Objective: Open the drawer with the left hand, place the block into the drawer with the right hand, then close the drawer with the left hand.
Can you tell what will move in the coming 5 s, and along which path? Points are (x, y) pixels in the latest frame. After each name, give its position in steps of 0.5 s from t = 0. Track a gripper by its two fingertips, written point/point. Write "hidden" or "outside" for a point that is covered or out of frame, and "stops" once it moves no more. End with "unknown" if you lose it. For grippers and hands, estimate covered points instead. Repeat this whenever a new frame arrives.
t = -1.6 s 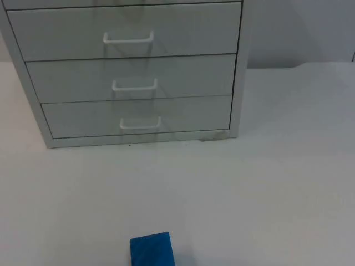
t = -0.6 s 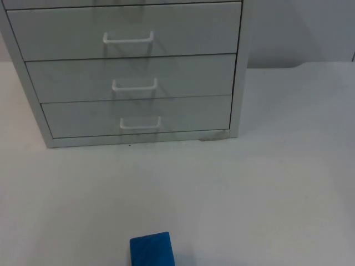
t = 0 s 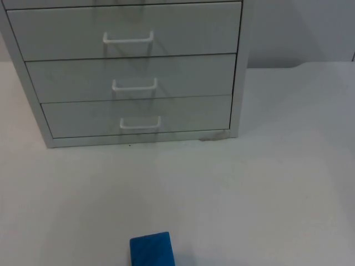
gray drawer with white handle: (139, 117) (139, 117) (139, 117) (139, 117) (139, 117) (139, 117) (139, 117) (139, 117) (139, 121) (139, 136) (139, 143)
robot's left gripper: outside outside (22, 50)/(47, 60) (128, 103)/(139, 129) (149, 129)/(150, 154) (137, 122)/(140, 145) (134, 130)/(137, 152) (133, 128)/(136, 148) (136, 139)/(137, 141) (137, 180)/(137, 183) (134, 200)/(134, 203)

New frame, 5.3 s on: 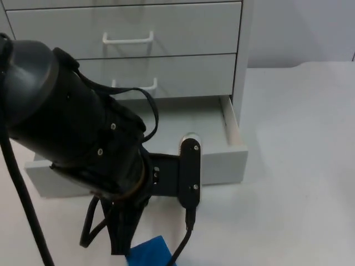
gray drawer with white handle: (139, 146) (139, 155) stops
blue block: (151, 260) (151, 260) (157, 263) (160, 265) stops
robot's left gripper: (134, 200)/(134, 204) (136, 222)/(135, 226) (138, 218)/(136, 236) (149, 190)/(147, 228) (112, 142)/(128, 181) (71, 97)/(98, 136) outside outside outside outside outside
robot's right gripper: outside outside outside outside outside outside outside outside outside outside (349, 210)/outside

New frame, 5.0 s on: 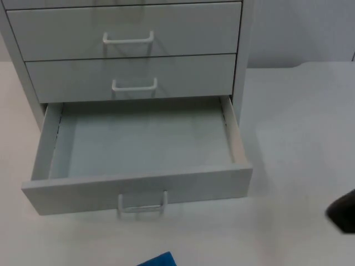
blue block: (160, 265) (160, 265) (160, 265) (160, 265) (160, 265) hidden hidden (163, 212) (188, 156) (189, 108) (172, 142)
robot's right gripper: (349, 210)/outside outside/(217, 191) outside/(174, 216) outside/(174, 242) outside outside outside (160, 229)/(171, 188) (201, 157)/(226, 137) (180, 110)/(208, 103) (162, 145)/(188, 140)

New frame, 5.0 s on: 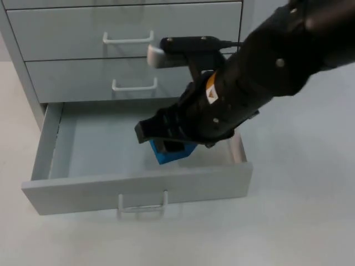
blue block: (172, 142) (171, 151) (173, 154) stops
robot's left gripper: outside outside outside outside outside outside outside outside outside outside (45, 76)/(45, 76)
robot's right gripper: (162, 145)/(188, 140) (159, 157)/(184, 149) (159, 139)/(197, 127) (198, 120)/(241, 108) (247, 173)/(288, 154) (328, 139)/outside outside outside outside outside outside

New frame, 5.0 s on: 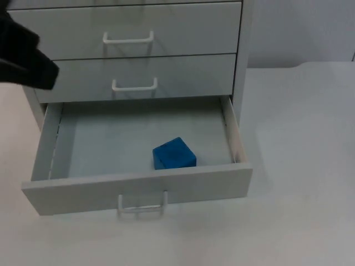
gray drawer with white handle: (139, 155) (139, 155) (139, 155) (139, 155) (139, 155) (137, 149) (137, 132) (138, 122) (138, 119) stops
blue block: (174, 155) (174, 155) (174, 155) (174, 155) (174, 155) (172, 148) (168, 127) hidden hidden hidden hidden
robot's left gripper: (45, 76)/(45, 76) (112, 136)/(113, 136) (154, 186)/(154, 186) (157, 207)/(157, 207) (163, 191)/(163, 191) (148, 176)/(148, 176) (128, 144)/(128, 144) (127, 135)/(127, 135) (126, 126)/(126, 127) (122, 114)/(122, 115) (146, 142)/(146, 142)

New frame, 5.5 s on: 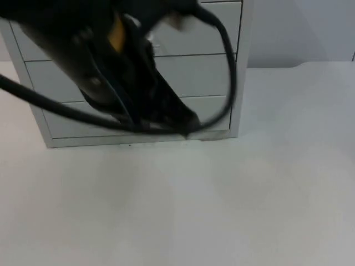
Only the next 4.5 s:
robot's left gripper: (146, 120)/(146, 120) outside outside outside outside outside outside outside outside outside

